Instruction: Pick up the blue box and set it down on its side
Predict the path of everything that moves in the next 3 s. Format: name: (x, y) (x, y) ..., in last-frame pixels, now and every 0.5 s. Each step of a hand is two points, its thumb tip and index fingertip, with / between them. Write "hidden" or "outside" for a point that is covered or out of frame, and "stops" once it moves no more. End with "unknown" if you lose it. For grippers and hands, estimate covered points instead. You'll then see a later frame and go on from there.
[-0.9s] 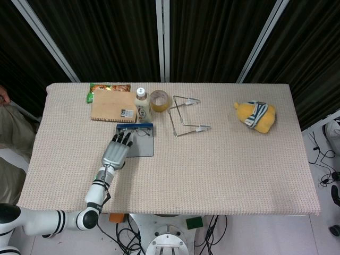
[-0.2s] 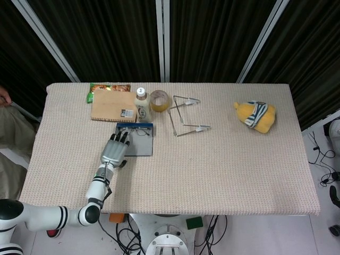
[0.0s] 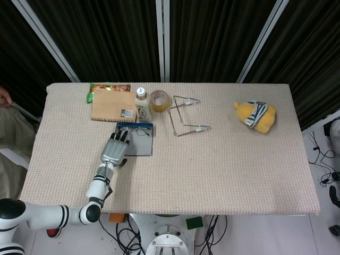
blue glasses box: (134, 139) (135, 140) (133, 146) (129, 152) (131, 150) (133, 148) (133, 147)
thin-framed eyeglasses: (134, 131) (135, 136) (132, 145) hidden hidden hidden hidden
five-fingered robot hand: (126, 159)/(129, 140) (128, 151)/(130, 131) (123, 147)/(124, 127) (118, 143)/(117, 127) (123, 136)/(122, 122) (126, 137)/(129, 120) (123, 150)/(125, 124)

